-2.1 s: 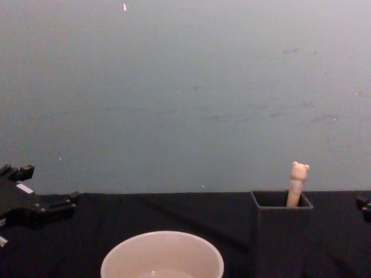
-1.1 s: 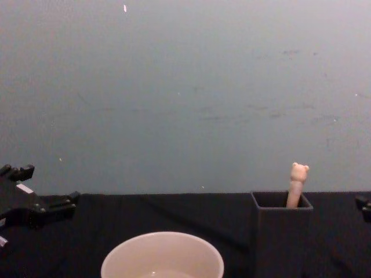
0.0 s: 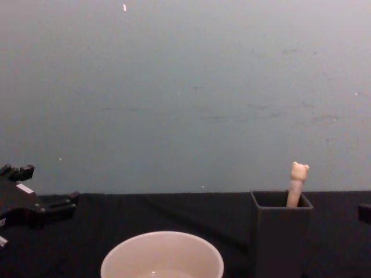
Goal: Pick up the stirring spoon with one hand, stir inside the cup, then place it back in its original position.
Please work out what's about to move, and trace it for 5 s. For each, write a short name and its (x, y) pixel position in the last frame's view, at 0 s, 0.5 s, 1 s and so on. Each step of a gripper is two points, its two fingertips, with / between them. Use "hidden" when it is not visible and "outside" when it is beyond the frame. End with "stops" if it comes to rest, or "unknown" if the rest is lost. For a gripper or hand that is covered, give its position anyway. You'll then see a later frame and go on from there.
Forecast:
metal spoon with bear-shaped handle: (290, 220) (290, 220) (290, 220) (290, 220) (290, 220) (290, 220) (293, 220) (295, 219) (295, 216) (288, 175) (282, 135)
robot's right gripper: (363, 210)/outside (318, 193)/(352, 173) (287, 187)/(322, 172) (280, 182)/(315, 171) (280, 182)/(316, 171) (282, 181)/(312, 172) (291, 178)/(304, 174) (295, 177)/(303, 175) (295, 173)/(303, 171) (297, 141)/(305, 140) (297, 87)/(305, 89)

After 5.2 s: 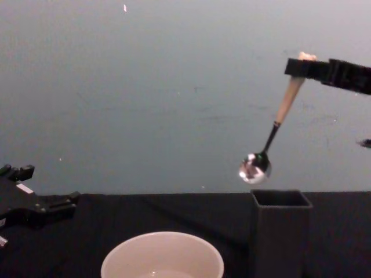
metal spoon with bear-shaped handle: (279, 119) (245, 160) (211, 201) (173, 233) (154, 228) (159, 226) (172, 240) (166, 246) (154, 230) (182, 231) (187, 245)
robot's right gripper: (290, 66)/(298, 68) (238, 83)/(246, 85) (203, 141)/(212, 139) (167, 184)/(176, 179) (138, 179)/(148, 174) (168, 163)/(178, 160) (200, 177)/(208, 172) (157, 192)/(167, 187) (146, 179)/(156, 176) (181, 175)/(190, 171) (191, 195)/(199, 190)

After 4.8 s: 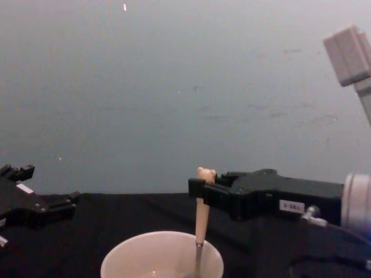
metal spoon with bear-shaped handle: (201, 236) (168, 258) (154, 232) (187, 224) (196, 233) (169, 248) (162, 231) (189, 227) (213, 209) (229, 169) (245, 130)
robot's right gripper: (194, 186)/(203, 181) (164, 206)/(173, 200) (148, 184)/(158, 179) (183, 176)/(192, 172) (201, 180)/(209, 175) (165, 197)/(174, 191) (150, 180)/(160, 176) (190, 175)/(198, 171) (195, 177)/(204, 173) (202, 144)/(211, 142) (259, 77)/(267, 80)

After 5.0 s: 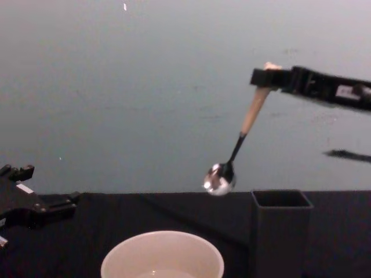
metal spoon with bear-shaped handle: (245, 130) (287, 121) (304, 142) (296, 182) (292, 205) (292, 217) stops
robot's right gripper: (259, 77)/(267, 80) (319, 56)/(326, 60) (317, 92)/(324, 94) (302, 134)/(311, 134) (297, 159)/(305, 159) (294, 174)/(302, 172) (293, 177)/(301, 176) (292, 176)/(302, 175) (282, 176)/(308, 173) (279, 167)/(315, 162) (320, 89)/(367, 88)

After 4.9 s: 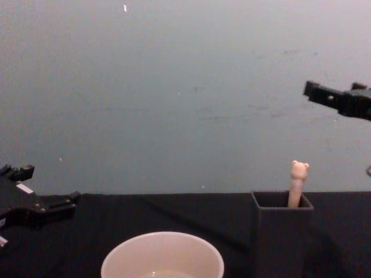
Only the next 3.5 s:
robot's right gripper: (312, 89)/(357, 88) (338, 167)/outside (337, 203)/outside stops

